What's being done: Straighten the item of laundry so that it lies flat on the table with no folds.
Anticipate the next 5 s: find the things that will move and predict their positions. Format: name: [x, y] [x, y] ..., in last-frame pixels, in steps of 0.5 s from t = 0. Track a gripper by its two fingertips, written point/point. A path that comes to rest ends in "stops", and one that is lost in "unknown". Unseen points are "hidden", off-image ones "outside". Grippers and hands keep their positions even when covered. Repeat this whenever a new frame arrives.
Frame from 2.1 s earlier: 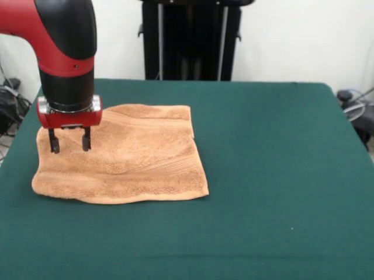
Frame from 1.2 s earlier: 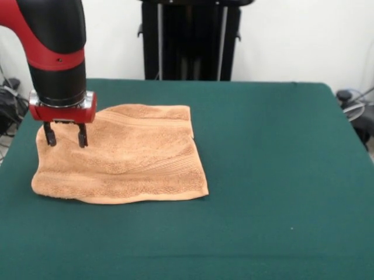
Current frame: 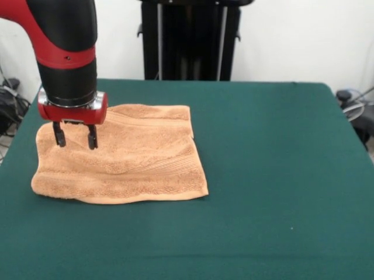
gripper: [92, 148]/[69, 146] [94, 148]/[71, 146] [91, 145]/[68, 143] [99, 146]/[77, 145] [114, 150]/[91, 149] [126, 152]/[103, 152] [128, 150]/[105, 150] [126, 149]/[104, 149] [116, 147]/[105, 146] [106, 147]/[106, 147] [104, 146]/[104, 146]

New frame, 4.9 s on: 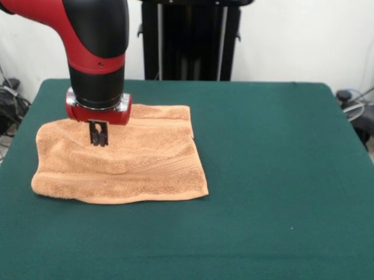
orange towel: [120, 155] [120, 155] [120, 155] [121, 156] [122, 156] [126, 162] [138, 169] [143, 171] [131, 171] stops
gripper: [103, 145]/[103, 145] [107, 150]/[107, 150] [116, 162]/[116, 162] [115, 164]/[115, 164] [116, 166]/[116, 166] [121, 171]/[121, 171] [135, 176]/[135, 176] [141, 178]/[141, 178] [119, 174]/[119, 174] [78, 150]/[78, 150] [78, 141]/[78, 141]

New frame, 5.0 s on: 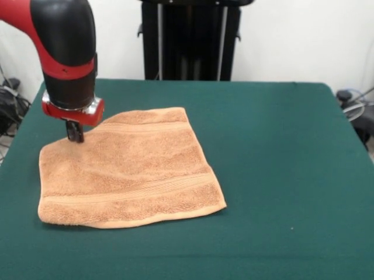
gripper: [78, 142]/[78, 142] [84, 146]/[84, 146] [89, 149]/[89, 149] [92, 147]/[92, 147] [103, 140]/[103, 140] [95, 138]/[95, 138] [83, 134]/[83, 134] [83, 135]/[69, 132] [83, 136]/[65, 132] [82, 136]/[64, 132] [74, 134]/[56, 129]

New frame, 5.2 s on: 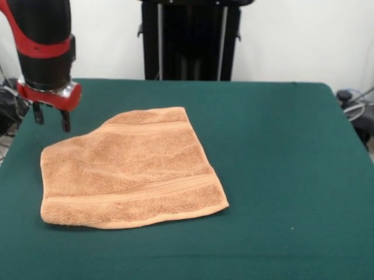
gripper: [66, 131]/[47, 126] [53, 126]/[33, 120] [55, 127]/[36, 122] [57, 128]/[38, 123] [59, 131]/[40, 126] [66, 139]/[47, 134] [69, 145]/[50, 140] [68, 144]/[49, 140] [68, 149]/[48, 144] [73, 153]/[54, 148] [73, 155]/[54, 150]

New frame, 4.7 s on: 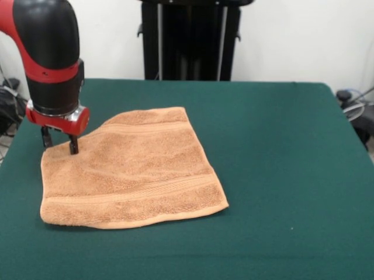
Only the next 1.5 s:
gripper: [73, 154]/[54, 149] [72, 155]/[53, 150] [72, 156]/[53, 151] [65, 156]/[65, 156]

